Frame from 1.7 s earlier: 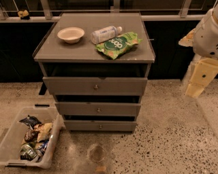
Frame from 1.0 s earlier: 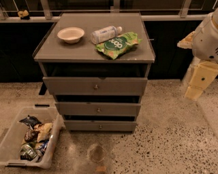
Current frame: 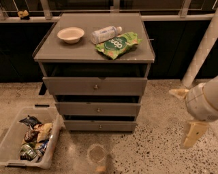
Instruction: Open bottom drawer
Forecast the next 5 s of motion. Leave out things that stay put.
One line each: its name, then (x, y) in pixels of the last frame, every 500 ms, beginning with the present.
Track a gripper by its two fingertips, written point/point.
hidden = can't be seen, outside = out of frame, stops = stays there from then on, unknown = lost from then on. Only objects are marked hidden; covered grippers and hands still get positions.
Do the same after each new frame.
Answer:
robot gripper: (169, 92)/(184, 147) (167, 117)/(181, 167) (164, 137)/(174, 173) (160, 151)/(166, 173) (153, 158)/(157, 173) (152, 162)/(154, 173) (148, 164)/(149, 173) (143, 164)/(141, 173) (136, 161)/(134, 173) (137, 155)/(134, 173) (138, 149)/(134, 173)

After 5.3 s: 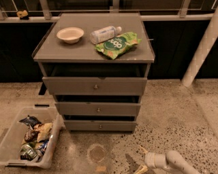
robot gripper: (139, 145)/(134, 173) (127, 133)/(127, 162) (124, 126)/(124, 156) (122, 125)/(128, 154) (121, 124)/(129, 154) (122, 123)/(130, 153) (122, 128)/(130, 157) (123, 134)/(127, 162) (123, 135)/(125, 163) (123, 131)/(125, 159) (125, 121)/(126, 147)

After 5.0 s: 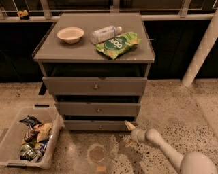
robot gripper: (125, 121)/(126, 147) (125, 120)/(126, 146) (126, 117)/(124, 142) (126, 114)/(123, 137) (122, 114)/(122, 137) (118, 114)/(122, 136) (117, 114)/(121, 136) (118, 114)/(121, 136) (119, 115)/(123, 137) (121, 116)/(124, 139) (123, 119)/(126, 143)

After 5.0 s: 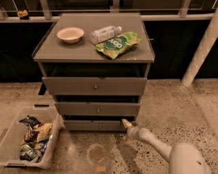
robot gripper: (123, 119)/(126, 143) (121, 119)/(125, 143) (119, 117)/(122, 139) (120, 116)/(123, 138) (122, 116)/(123, 137) (121, 118)/(121, 132) (120, 119)/(120, 129) (120, 120)/(120, 129) (120, 120)/(120, 130) stops

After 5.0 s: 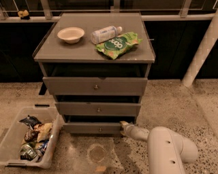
grey drawer with metal knob: (100, 125) (100, 125) (100, 126) (99, 127) (100, 127) (99, 128) (99, 128) stops
robot gripper: (120, 122)/(121, 132) (120, 122)/(121, 132) (121, 123)/(121, 134) (120, 125)/(121, 135) (121, 125)/(121, 135) (121, 127)/(121, 137) (121, 128)/(121, 138) (120, 128)/(121, 138) (120, 129)/(121, 139) stops

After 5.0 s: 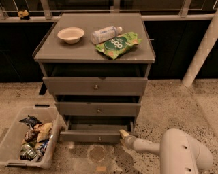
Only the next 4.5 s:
grey drawer with metal knob: (99, 129) (99, 130) (99, 130) (99, 131) (99, 132) (98, 132) (98, 133) stops
robot gripper: (120, 130)/(121, 140) (120, 131)/(121, 140) (120, 133)/(121, 142) (120, 133)/(121, 142) (120, 134)/(121, 144) (120, 136)/(120, 146) (120, 137)/(120, 146) (119, 138)/(120, 147) stops

